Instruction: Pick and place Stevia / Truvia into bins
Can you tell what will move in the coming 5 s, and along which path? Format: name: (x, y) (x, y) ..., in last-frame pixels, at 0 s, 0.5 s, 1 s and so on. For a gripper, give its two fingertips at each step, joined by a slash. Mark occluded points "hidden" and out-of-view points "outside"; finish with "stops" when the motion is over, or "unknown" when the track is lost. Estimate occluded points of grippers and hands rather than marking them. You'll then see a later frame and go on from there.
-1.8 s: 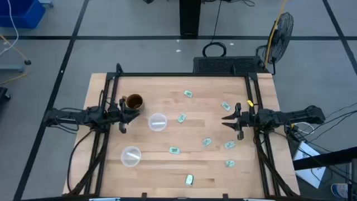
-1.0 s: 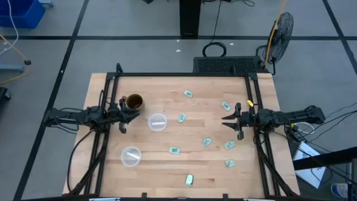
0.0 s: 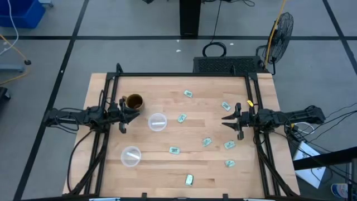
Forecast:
green sweetener packet: (226, 106) (226, 106) (226, 106) (226, 106) (226, 106) (226, 106) hidden (226, 106) (226, 106) (225, 104) (218, 104)
robot's left gripper: (140, 111)/(140, 114) (140, 111)/(140, 114) (140, 111)/(140, 114) (139, 110)/(140, 113) (139, 110)/(140, 113) (136, 102)/(137, 105) (129, 89)/(130, 92) (138, 80)/(141, 82) (144, 74)/(147, 76) (144, 72)/(147, 73) (146, 75)/(148, 77)
robot's right gripper: (221, 124)/(221, 120) (221, 124)/(221, 120) (221, 124)/(221, 120) (221, 124)/(221, 120) (222, 122)/(222, 118) (223, 107)/(224, 102) (219, 100)/(224, 95) (225, 102)/(230, 99) (224, 104)/(229, 101) (224, 104)/(227, 102) (215, 101)/(215, 101)

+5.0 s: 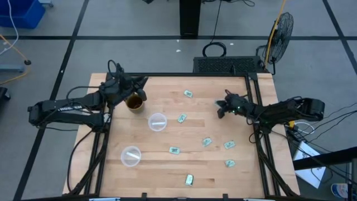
green sweetener packet: (218, 104) (190, 107) (164, 116) (160, 118) (158, 121) (158, 124) stops
robot's left gripper: (146, 75)/(148, 77) (145, 74)/(148, 75) (145, 73)/(148, 75) (145, 74)/(148, 76) (145, 74)/(148, 76) (146, 75)/(148, 76) (166, 87)/(168, 89) (187, 91)/(188, 94) (193, 93)/(196, 98) (189, 92)/(191, 97) (190, 86)/(193, 92)
robot's right gripper: (215, 101)/(215, 101) (188, 106)/(188, 106) (164, 115)/(164, 115) (159, 116)/(159, 116) (158, 119)/(158, 118) (158, 117)/(158, 113) (190, 105)/(190, 101) (211, 108)/(212, 104) (212, 106)/(213, 103) stops

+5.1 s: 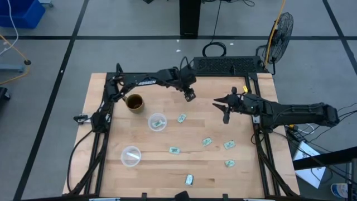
green sweetener packet: hidden hidden (188, 94) (188, 94) (186, 95) (177, 104) (168, 112) (161, 119) (160, 121) (160, 123) (160, 124)
robot's left gripper: (190, 87)/(193, 93) (186, 90)/(190, 95) (181, 78)/(185, 85) (157, 64)/(162, 72) (154, 67)/(158, 75) (153, 70)/(157, 77) (146, 77)/(151, 85) (147, 71)/(152, 78) (147, 72)/(153, 79) (152, 82)/(156, 90) (166, 110)/(168, 118)
robot's right gripper: (213, 103)/(214, 99) (213, 99)/(214, 95) (206, 100)/(208, 97) (192, 96)/(194, 94) (188, 96)/(190, 94) (189, 95)/(189, 95) (176, 108)/(176, 108) (161, 120)/(161, 120) (160, 121)/(161, 120) (161, 120)/(162, 117) (193, 112)/(193, 108)

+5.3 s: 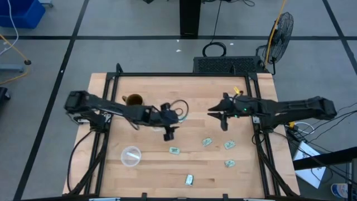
green sweetener packet: (182, 118) hidden hidden hidden hidden hidden hidden hidden (132, 159) stops
robot's left gripper: (179, 118)/(180, 126) (180, 116)/(182, 123) (181, 120)/(182, 123) (182, 120)/(182, 120) (176, 123)/(176, 123) (140, 159)/(140, 159) (131, 161)/(132, 161) (133, 156)/(135, 158) (153, 145)/(154, 148) (170, 141)/(170, 143) (173, 145)/(172, 150)
robot's right gripper: (208, 114)/(208, 111) (210, 114)/(211, 111) (210, 114)/(211, 111) (210, 112)/(210, 109) (210, 113)/(210, 109) (210, 113)/(210, 110) (210, 106)/(211, 103) (210, 106)/(211, 103) (210, 107)/(211, 104) (210, 110)/(211, 107) (210, 111)/(211, 108)

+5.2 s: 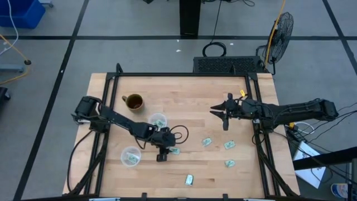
green sweetener packet: (175, 150) (174, 147) (159, 149) hidden hidden hidden hidden hidden (132, 153) stops
green sweetener packet: (206, 142) (206, 142) (206, 142) (206, 142) (206, 142) (206, 142) (206, 142) (206, 142) (205, 141) (201, 137) (196, 133)
robot's left gripper: (172, 146)/(172, 152) (171, 145)/(171, 148) (159, 150)/(159, 150) (130, 155)/(131, 156) (127, 153)/(128, 153) (128, 151)/(130, 155) (138, 145)/(139, 148) (151, 122)/(152, 126) (151, 122)/(152, 126) (151, 121)/(152, 125) (158, 111)/(161, 114)
robot's right gripper: (210, 111)/(211, 108) (210, 110)/(211, 107) (210, 109)/(210, 106) (210, 111)/(211, 107) (210, 111)/(211, 107) (210, 114)/(211, 110) (211, 127)/(211, 124) (208, 139)/(207, 136) (208, 141)/(207, 135) (206, 138)/(206, 135) (199, 131)/(199, 131)

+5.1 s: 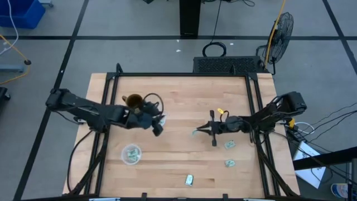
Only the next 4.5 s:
green sweetener packet: (195, 132) (187, 116) (187, 114) (187, 112) (187, 112) (185, 114) hidden hidden hidden hidden
robot's left gripper: (163, 112)/(165, 115) (180, 113)/(181, 116) (184, 112)/(186, 114) (185, 110)/(186, 113) (186, 111)/(186, 112) (185, 113)/(185, 113) (161, 135)/(161, 135) (133, 154)/(133, 154) (135, 154)/(135, 155) (136, 149)/(138, 153)
robot's right gripper: (196, 129)/(196, 129) (189, 113)/(189, 113) (189, 111)/(189, 111) (189, 110)/(189, 110) (189, 110)/(189, 110) (188, 115)/(189, 111) (188, 117)/(189, 111) (188, 117)/(189, 110) (188, 117)/(189, 111) (189, 127)/(189, 120)

